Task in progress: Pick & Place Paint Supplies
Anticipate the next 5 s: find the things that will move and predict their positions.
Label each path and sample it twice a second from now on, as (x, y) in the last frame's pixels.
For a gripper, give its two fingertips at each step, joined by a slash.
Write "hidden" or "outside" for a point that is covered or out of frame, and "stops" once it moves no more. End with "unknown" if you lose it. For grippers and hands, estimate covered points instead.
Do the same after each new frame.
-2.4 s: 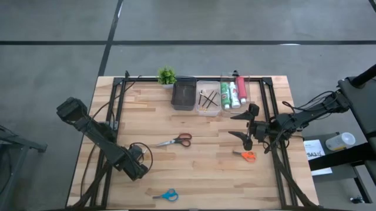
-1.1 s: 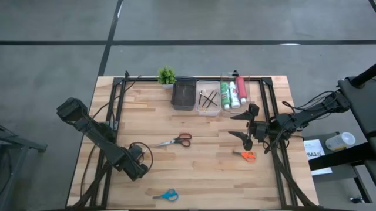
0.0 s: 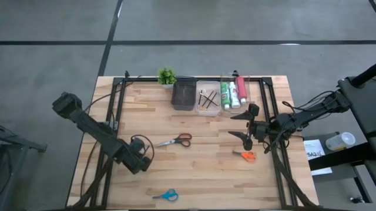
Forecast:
black-handled paintbrush: (143, 155) hidden hidden (206, 100) (205, 95) (206, 99) (201, 101) (199, 101) (199, 101) hidden (198, 101)
robot's left gripper: (141, 158)/(142, 158) (162, 134)/(163, 134) (184, 117)/(185, 117) (203, 110)/(204, 110) (204, 98)/(205, 98) (205, 102)/(206, 102) (202, 105)/(202, 105) (201, 105)/(203, 105) (204, 102)/(206, 102) (208, 105)/(210, 107) (194, 125)/(195, 128)

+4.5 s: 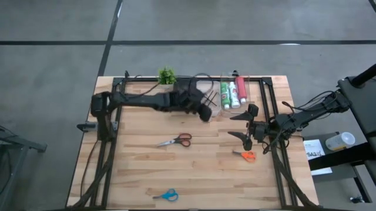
red and black scissors: (177, 141) (177, 141) (177, 141) (177, 141) (177, 141) (177, 141) (177, 141) (180, 136) (182, 113) (183, 87) (187, 86)
robot's left gripper: (208, 107)/(210, 109) (192, 126)/(194, 130) (184, 130)/(185, 133) (184, 131)/(185, 134) (182, 132)/(183, 135) (182, 134)/(183, 136) (183, 135)/(183, 136) (187, 131)/(187, 132) (183, 103)/(183, 103) (177, 77)/(178, 77) (184, 76)/(184, 76)

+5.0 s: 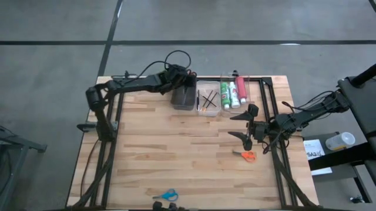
red and black scissors: (187, 86) (183, 90) stops
robot's left gripper: (184, 76)/(184, 76) (179, 81)/(180, 81) (179, 84)/(179, 84) (177, 83)/(180, 83) (181, 79)/(184, 79) (190, 89)/(193, 91) (195, 114)/(197, 117) (186, 152)/(187, 156) (174, 175)/(174, 179) (171, 179)/(171, 184) (170, 179)/(171, 183)

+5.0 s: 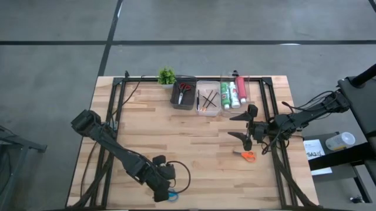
blue scissors: (167, 196) (167, 196) (167, 196) (167, 196) (167, 197) (168, 198) (168, 198) (170, 196) (175, 178) (180, 160) (184, 141)
robot's left gripper: (170, 179)/(171, 183) (173, 185)/(173, 189) (172, 190)/(172, 194) (171, 189)/(172, 193) (171, 189)/(172, 193) (172, 191)/(172, 192) (173, 191)/(173, 191) (174, 189)/(174, 189) (177, 184)/(177, 185) (184, 159)/(184, 160) (188, 134)/(189, 135)

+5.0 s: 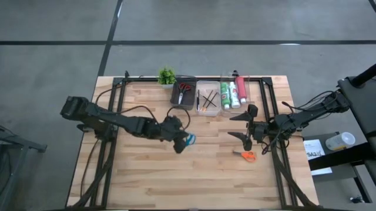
blue scissors: (184, 141) (182, 121) hidden (172, 115) (173, 113) stops
robot's left gripper: (188, 134)/(189, 135) (190, 122)/(191, 123) (190, 121)/(191, 122) (180, 124)/(181, 126) (169, 119)/(170, 121) (166, 116)/(168, 123) (167, 112)/(168, 119) (167, 112)/(168, 119) (169, 114)/(170, 120) (170, 116)/(170, 119) (171, 119)/(171, 120)

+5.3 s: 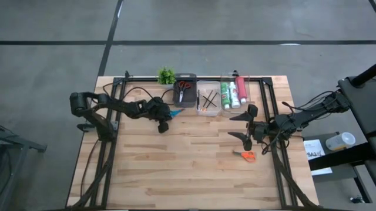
blue scissors: (175, 113) (179, 113) (183, 95) (180, 89) (183, 90) (183, 96) (184, 97) stops
robot's left gripper: (171, 121)/(171, 121) (175, 122)/(175, 122) (184, 103)/(185, 103) (182, 93)/(182, 93) (186, 96)/(187, 96) (185, 99)/(185, 99) (185, 99)/(187, 99) (189, 95)/(192, 96) (195, 107)/(198, 110) (194, 113)/(197, 116) (194, 113)/(197, 116)

